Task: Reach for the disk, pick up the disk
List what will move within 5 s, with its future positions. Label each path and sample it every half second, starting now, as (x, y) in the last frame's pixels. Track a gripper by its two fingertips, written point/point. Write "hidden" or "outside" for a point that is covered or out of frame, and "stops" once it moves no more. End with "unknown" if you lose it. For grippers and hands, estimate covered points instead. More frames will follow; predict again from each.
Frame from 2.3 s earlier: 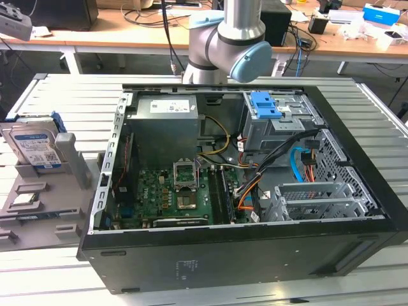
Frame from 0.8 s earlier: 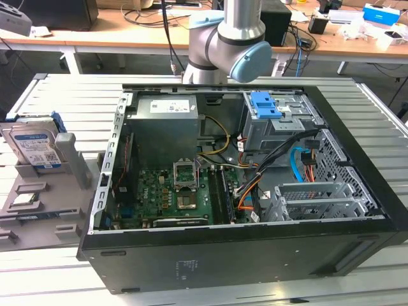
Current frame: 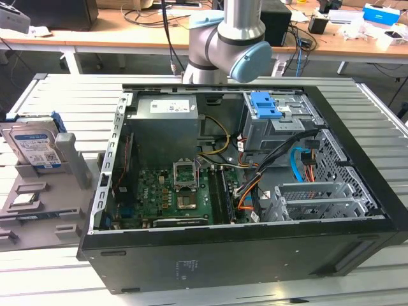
gripper: outside outside outside outside outside outside (4, 114)/outside (7, 108)/outside (11, 106)/outside (14, 110)/(2, 126) (19, 114)/(7, 130)

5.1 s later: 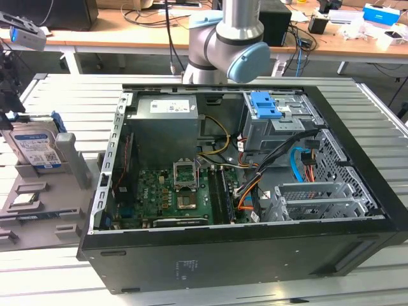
gripper: (19, 115)/(8, 131) (21, 118)/(10, 134) (22, 120)/(11, 136) (24, 123)/(13, 139) (26, 126)/(15, 142) (27, 129)/(18, 145) (27, 128)/(19, 144) (24, 129)/(16, 144) (24, 129)/(16, 144) (23, 132)/(18, 142) (23, 132)/(18, 142)

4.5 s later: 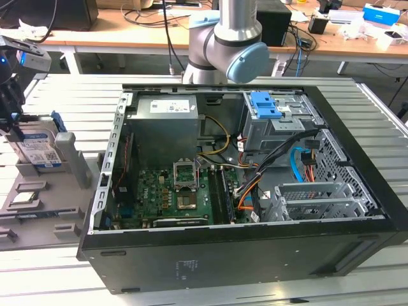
hard disk in blue caddy: (37, 144) (37, 144) (37, 144) (36, 142) (36, 141) (35, 139) (33, 136) (32, 133) (31, 131) (30, 129) (29, 128)
gripper: (23, 132)/(18, 142) (23, 132)/(18, 142) (23, 132)/(18, 142) (23, 132)/(18, 142) (22, 130)/(16, 139) (20, 127)/(15, 137) (18, 125)/(13, 134) (16, 121)/(10, 130) (15, 119)/(9, 128) (14, 117)/(8, 126) (13, 115)/(7, 125)

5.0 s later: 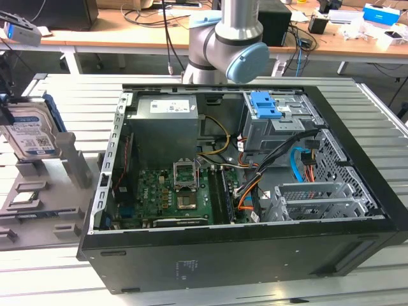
hard disk in blue caddy: (29, 128) (28, 125) (27, 122) (26, 119) (24, 116) (22, 110) (20, 103) (18, 97) (16, 92) (14, 86) (12, 79)
gripper: (13, 115)/(7, 125) (11, 113)/(5, 122) (10, 110)/(3, 120) (7, 105)/(0, 115) (4, 101)/outside (0, 95)/outside outside outside outside outside outside

